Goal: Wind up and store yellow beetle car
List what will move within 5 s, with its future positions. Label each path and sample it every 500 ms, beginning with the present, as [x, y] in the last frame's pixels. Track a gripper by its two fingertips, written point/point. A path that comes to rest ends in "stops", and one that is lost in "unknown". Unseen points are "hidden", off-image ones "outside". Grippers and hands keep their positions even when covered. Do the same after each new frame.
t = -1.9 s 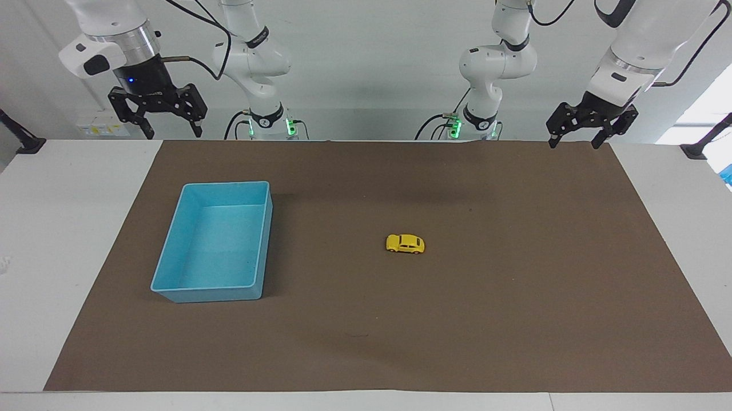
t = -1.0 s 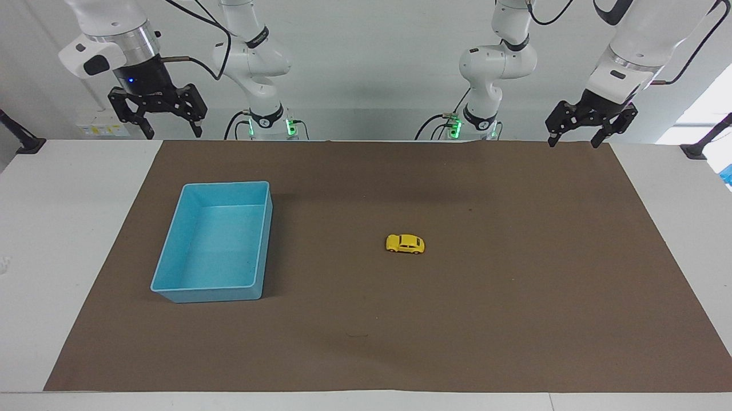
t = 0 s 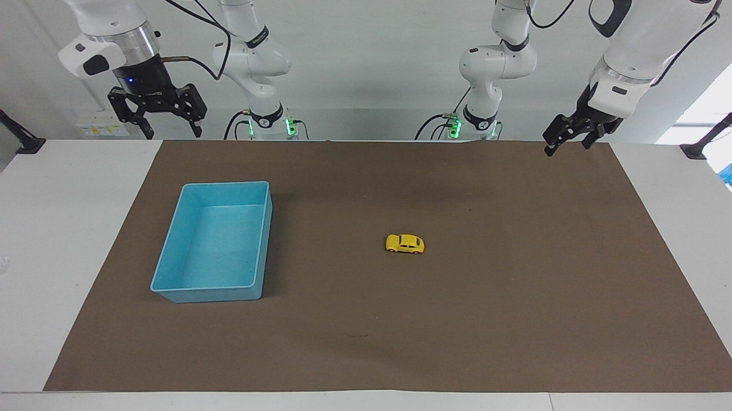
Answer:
robot's left gripper: [551, 153]/[586, 146] [534, 165]/[564, 153] [526, 181]/[547, 161] [509, 192]/[520, 168] [481, 214]/[483, 187] [446, 234]/[445, 206] [423, 248]/[421, 221] [410, 260]/[407, 233] [409, 256]/[407, 239] stops

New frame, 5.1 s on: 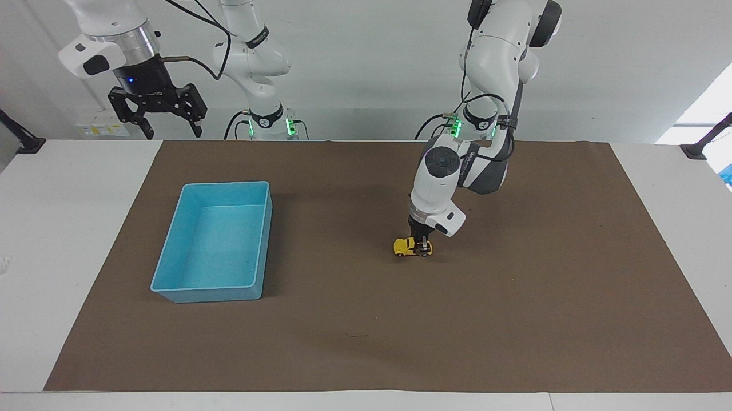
yellow beetle toy car: [413, 247] [426, 248] [446, 248] [431, 249] [370, 256] [302, 265] [292, 267] stops
robot's left gripper: [416, 254]/[414, 241] [438, 255]/[435, 243] [452, 255]/[448, 243] [458, 263]/[450, 235] [462, 257]/[453, 228] [463, 259]/[455, 230] [467, 256]/[464, 227] [479, 240]/[489, 214] [490, 219]/[516, 202] [509, 199]/[545, 191] [523, 183]/[562, 182]
robot's right gripper: [152, 136]/[197, 134] [152, 136]/[197, 134] [152, 136]/[197, 134] [152, 136]/[197, 134] [152, 136]/[197, 134] [152, 136]/[197, 134] [152, 136]/[197, 134] [152, 135]/[196, 133] [158, 131]/[203, 128] [167, 129]/[212, 119] [177, 133]/[216, 114]

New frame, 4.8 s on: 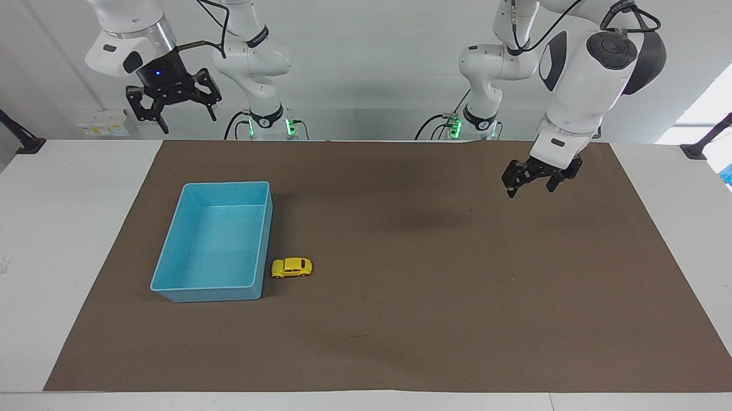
robot's left gripper: [518, 189]/[556, 186] [533, 173]/[573, 173] [542, 154]/[583, 154] [554, 142]/[597, 142] [558, 139]/[600, 139] [549, 133]/[590, 135] stops
robot's right gripper: [170, 132]/[212, 117] [187, 133]/[221, 110] [196, 137]/[223, 111] [221, 145]/[239, 117] [226, 155]/[242, 126] [245, 174]/[256, 145] [256, 192]/[263, 161] [262, 215]/[268, 184] [266, 228]/[272, 198] [275, 240]/[279, 210] [279, 251]/[283, 222]

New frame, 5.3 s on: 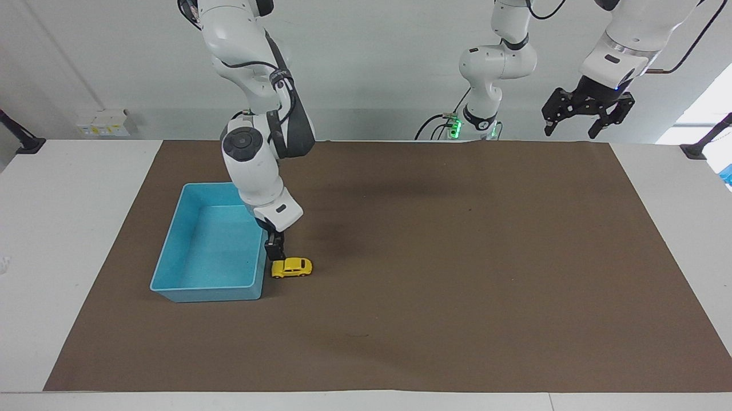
yellow beetle toy car: [292, 267] [292, 267] [292, 267] [292, 267] [293, 266] [294, 266] [297, 264] [294, 256] [287, 241] [271, 234] [249, 229]
robot's right gripper: [281, 259]/[285, 230] [286, 272]/[289, 243] [291, 277]/[293, 249] [292, 277]/[294, 252] [293, 273]/[294, 259] [299, 271]/[300, 258] [298, 269]/[299, 255] [299, 261]/[300, 246] [289, 247]/[290, 233] [274, 242]/[276, 227] [249, 235]/[251, 220]

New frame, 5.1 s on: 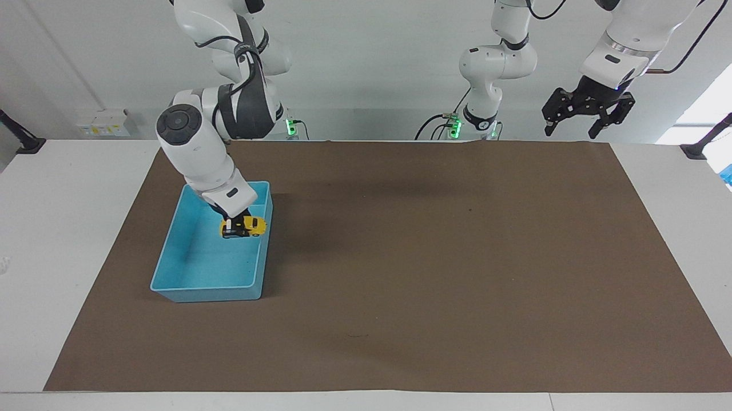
yellow beetle toy car: [242, 227] [225, 225] [216, 226] [218, 228] [223, 228] [223, 230] [224, 232] [226, 234] stops
robot's right gripper: [245, 234]/[246, 219] [226, 232]/[228, 217] [217, 235]/[220, 221] [221, 234]/[223, 220] [224, 233]/[226, 220] [224, 236]/[227, 223] [225, 237]/[228, 225] [226, 241]/[228, 228] [227, 241]/[229, 229] [225, 245]/[229, 222] [221, 245]/[226, 218]

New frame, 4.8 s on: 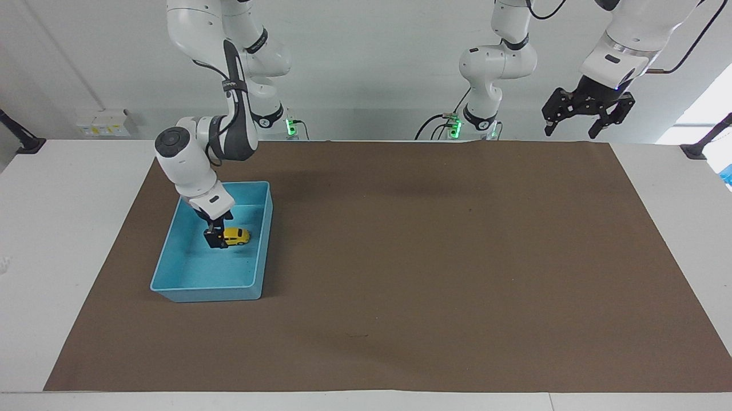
robot's right gripper: [223, 246]/[228, 219] [215, 242]/[220, 213] [207, 237]/[215, 208] [203, 232]/[211, 202] [193, 222]/[204, 193] [184, 217]/[202, 189] [174, 211]/[205, 186] [173, 200]/[214, 183] [171, 176]/[215, 169] [163, 171]/[207, 167] [168, 149]/[210, 150]

